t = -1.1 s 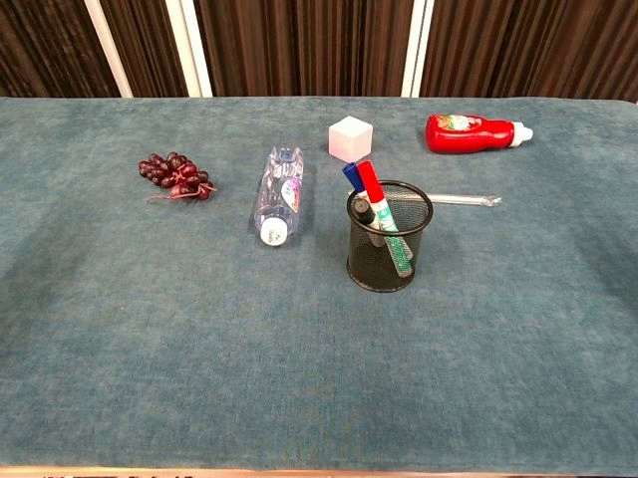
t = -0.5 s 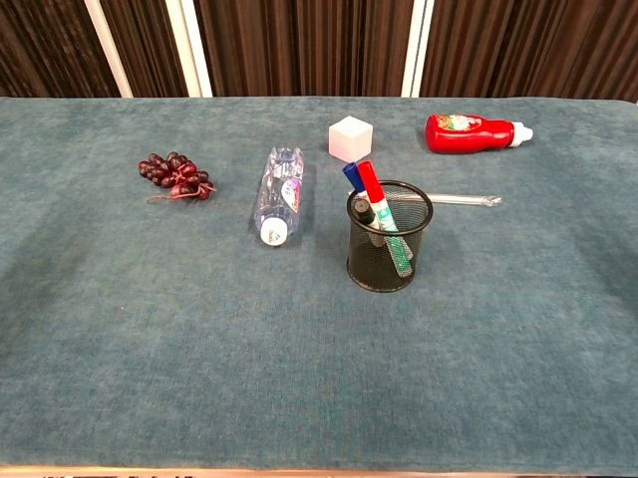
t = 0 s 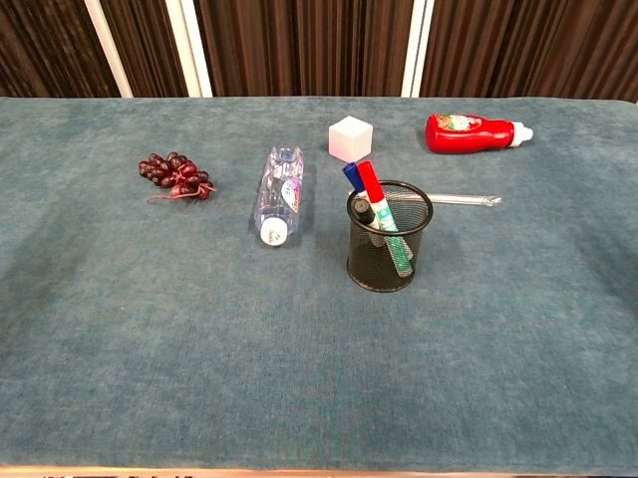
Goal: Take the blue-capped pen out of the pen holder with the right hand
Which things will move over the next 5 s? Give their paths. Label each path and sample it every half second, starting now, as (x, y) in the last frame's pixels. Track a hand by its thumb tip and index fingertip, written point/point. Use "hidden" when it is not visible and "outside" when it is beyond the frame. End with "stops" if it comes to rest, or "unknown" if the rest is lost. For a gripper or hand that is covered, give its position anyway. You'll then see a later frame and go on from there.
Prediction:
robot hand: outside outside outside (567, 202)/(533, 69) (459, 201)/(429, 123) (402, 207)/(379, 153) (360, 223)/(345, 182) (351, 221)/(344, 198) (353, 219)/(347, 202) (359, 222)/(354, 205) (364, 222)/(358, 207)

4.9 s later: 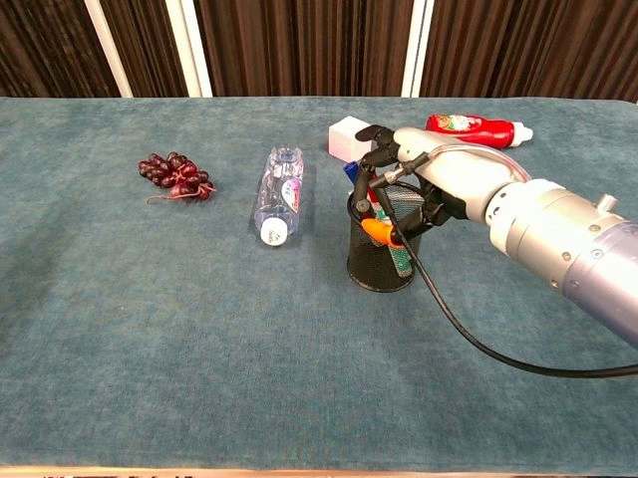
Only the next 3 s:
black-capped marker: (370, 222) (372, 222) (374, 201) (412, 128) (490, 76) (477, 143) (486, 258)
robot hand: (364, 222)/(357, 207) (366, 223)/(362, 207) (376, 195)/(372, 181) (432, 106)/(426, 92) (511, 47)/(505, 38) (489, 130)/(485, 117) (484, 179)/(459, 84)

